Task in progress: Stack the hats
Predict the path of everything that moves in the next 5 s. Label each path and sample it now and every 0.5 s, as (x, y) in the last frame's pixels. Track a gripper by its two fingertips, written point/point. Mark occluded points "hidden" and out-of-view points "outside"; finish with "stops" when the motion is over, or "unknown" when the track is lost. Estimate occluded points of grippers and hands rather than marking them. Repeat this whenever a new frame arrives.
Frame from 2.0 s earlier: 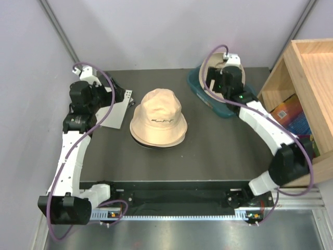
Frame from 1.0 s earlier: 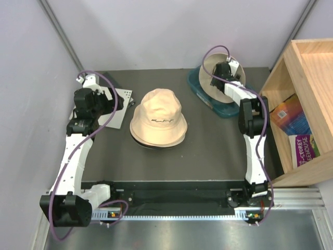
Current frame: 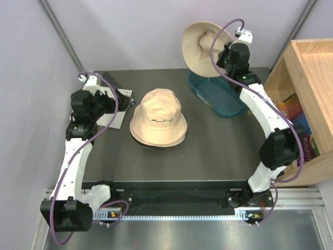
pink bucket hat: (208, 49) (184, 65) (180, 72) (170, 69) (161, 69) (153, 70) (153, 72) (154, 74) (155, 75) (158, 83) (159, 99)
robot's left gripper: (114, 99)/(130, 98) (136, 87)/(149, 90) (140, 82)/(155, 85) (148, 75)/(148, 75) (134, 62)/(134, 62) (133, 67)/(133, 67) (133, 73)/(133, 73) (135, 78)/(135, 78) (139, 81)/(139, 81) (132, 86)/(141, 92) (127, 114)/(143, 122)
robot's right gripper: (220, 55)/(220, 55) (202, 63)/(202, 63) (193, 68)/(193, 68) (190, 69)/(190, 69) (175, 71)/(182, 69) (166, 83)/(166, 83) (161, 81)/(159, 83) (161, 76)/(161, 80) (163, 73)/(163, 73) (165, 89)/(165, 89) (171, 105)/(171, 105)

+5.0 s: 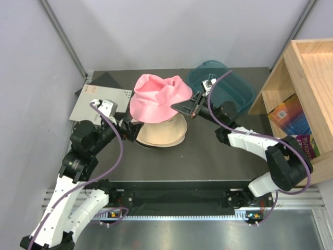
pink bucket hat: (159, 99) (161, 105) (165, 107) (166, 109) (166, 110) (166, 110) (163, 111) (162, 112) (160, 112) stops
robot's left gripper: (127, 114)/(143, 122) (125, 120)/(142, 125) (123, 98)/(137, 94) (131, 90)/(139, 87) (140, 96)/(145, 93) (144, 92)/(144, 92) (136, 96)/(136, 96) (136, 105)/(136, 105) (137, 108)/(137, 108) (150, 96)/(150, 96) (153, 94)/(153, 94)
robot's right gripper: (171, 105)/(171, 105) (173, 115)/(173, 115) (180, 118)/(180, 118) (181, 119)/(181, 119) (181, 120)/(181, 120) (181, 120)/(181, 120) (181, 119)/(181, 119) (179, 123)/(179, 123) (175, 131)/(175, 131) (183, 133)/(191, 133) (189, 117)/(195, 118)

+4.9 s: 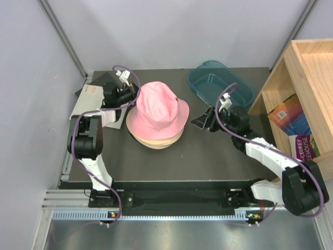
robot's left gripper: (153, 94)/(153, 94) (153, 94)/(153, 94) (153, 94)/(153, 94) (128, 89)/(140, 84) (128, 119)/(136, 113) (129, 120)/(135, 116) (134, 120)/(134, 120) (136, 117)/(136, 117) (139, 110)/(139, 110) (142, 101)/(142, 101) (143, 101)/(143, 101)
robot's right gripper: (191, 121)/(198, 122) (185, 112)/(190, 113) (184, 112)/(184, 112) (184, 115)/(184, 115) (183, 116)/(183, 116) (183, 117)/(183, 117) (183, 117)/(183, 117) (184, 123)/(184, 123) (180, 128)/(180, 128) (186, 121)/(195, 122) (189, 111)/(197, 113)

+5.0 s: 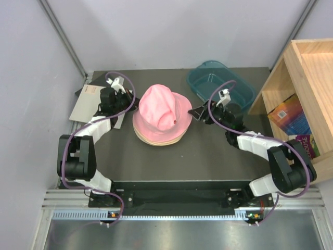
robot's left gripper: (143, 101)/(143, 101) (143, 101)/(143, 101) (144, 103)/(144, 103) (144, 104)/(144, 104) (144, 104)/(144, 104) (145, 104)/(145, 104) (144, 104)/(144, 104) (144, 104)/(144, 104) (144, 104)/(144, 104) (125, 108)/(139, 103) (105, 113)/(123, 106)
robot's right gripper: (189, 111)/(197, 113) (186, 110)/(189, 111) (189, 116)/(189, 116) (195, 112)/(198, 114) (191, 104)/(196, 105) (185, 103)/(187, 103) (184, 106)/(184, 106) (185, 112)/(185, 112) (187, 115)/(187, 115) (191, 116)/(200, 116) (210, 111)/(224, 110)

